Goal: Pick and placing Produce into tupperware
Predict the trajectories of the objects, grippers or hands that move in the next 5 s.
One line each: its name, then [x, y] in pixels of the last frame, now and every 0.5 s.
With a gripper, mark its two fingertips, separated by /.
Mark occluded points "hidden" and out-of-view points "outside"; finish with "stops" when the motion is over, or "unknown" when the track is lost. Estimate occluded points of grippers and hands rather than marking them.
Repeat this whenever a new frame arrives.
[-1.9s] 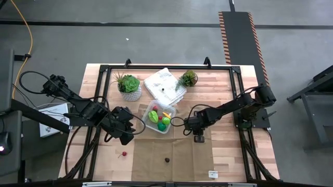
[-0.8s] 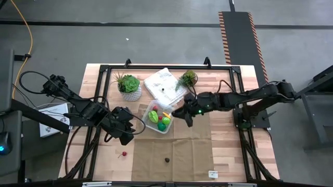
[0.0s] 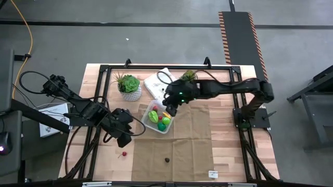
dark blackberry: [164, 103] hidden hidden hidden hidden [163, 110] stops
robot's left gripper: [131, 129]/[133, 134] [127, 137]/[127, 142] [125, 140]/[125, 145] [126, 139]/[126, 144] [126, 139]/[126, 144] [126, 138]/[126, 143] [128, 135]/[129, 140] stops
robot's right gripper: [163, 104]/[165, 101] [161, 111]/[162, 108] [161, 114]/[162, 111] [161, 115]/[162, 112] [157, 113]/[159, 109] [153, 91]/[156, 88] [161, 80]/[164, 77] [163, 79]/[166, 77] [161, 88]/[164, 85] [161, 90]/[165, 87] [161, 91]/[165, 88]

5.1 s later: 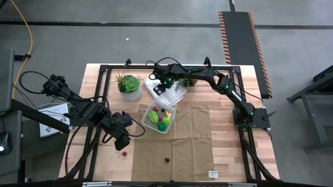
robot's right gripper: [161, 91]/[164, 88] [161, 90]/[165, 87] [161, 90]/[164, 88] [161, 90]/[164, 88] [163, 91]/[166, 89] [163, 91]/[166, 89] [163, 91]/[164, 90] [158, 84]/[159, 83] [156, 102]/[157, 101] [157, 116]/[157, 114] [158, 114]/[158, 112]

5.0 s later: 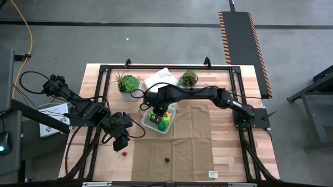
robot's left gripper: [128, 135]/[129, 140] [128, 135]/[129, 140] [128, 135]/[129, 140] [126, 139]/[125, 144] [117, 145]/[115, 150] [118, 150]/[118, 155] [123, 151]/[124, 156] [123, 152]/[124, 157] [122, 153]/[122, 158] [123, 150]/[122, 155] [125, 150]/[124, 155]
robot's right gripper: [158, 114]/[158, 112] [158, 115]/[158, 113] [157, 116]/[159, 112] [160, 111]/[162, 107] [169, 114]/[171, 111] [175, 118]/[178, 115] [178, 126]/[180, 121] [179, 131]/[181, 126] stops

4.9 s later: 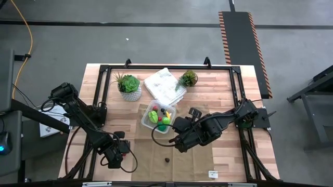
robot's left gripper: [124, 150]/[124, 155] [125, 150]/[124, 156] [126, 152]/[125, 157] [125, 153]/[124, 158] [122, 155]/[121, 160] [121, 156]/[120, 161] [120, 155]/[119, 160] [121, 155]/[120, 160] [121, 155]/[120, 159] [121, 156]/[120, 159] [134, 156]/[133, 159]

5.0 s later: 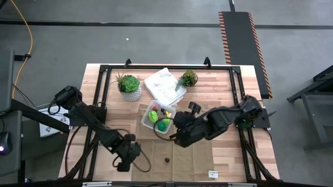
red cherry with stem: hidden [155, 139] hidden hidden hidden hidden hidden [163, 115] stops
robot's left gripper: [134, 156]/[133, 159] [155, 138]/[155, 141] [161, 116]/[162, 119] [159, 100]/[159, 103] [157, 112]/[157, 114] [159, 113]/[160, 118] [160, 127]/[159, 131] [163, 147]/[162, 152] [170, 151]/[167, 159] [172, 158]/[169, 164] [169, 159]/[166, 165]
robot's right gripper: [175, 124]/[178, 119] [192, 104]/[195, 99] [205, 112]/[208, 108] [202, 118]/[204, 116] [200, 115]/[202, 112] [199, 116]/[201, 113] [198, 121]/[200, 118] [198, 128]/[199, 125] [199, 128]/[200, 124] [205, 125]/[205, 122] [208, 124]/[209, 120]

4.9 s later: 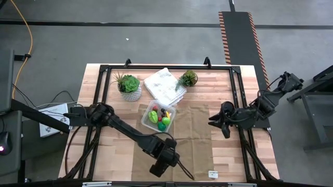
robot's left gripper: [169, 159]/[166, 165] [169, 158]/[166, 164] [167, 157]/[165, 163] [168, 158]/[166, 164] [168, 158]/[166, 164] [168, 159]/[167, 162] [167, 160]/[166, 162] [176, 146]/[175, 149] [170, 128]/[170, 130] [163, 119]/[163, 122] [161, 106]/[162, 109]

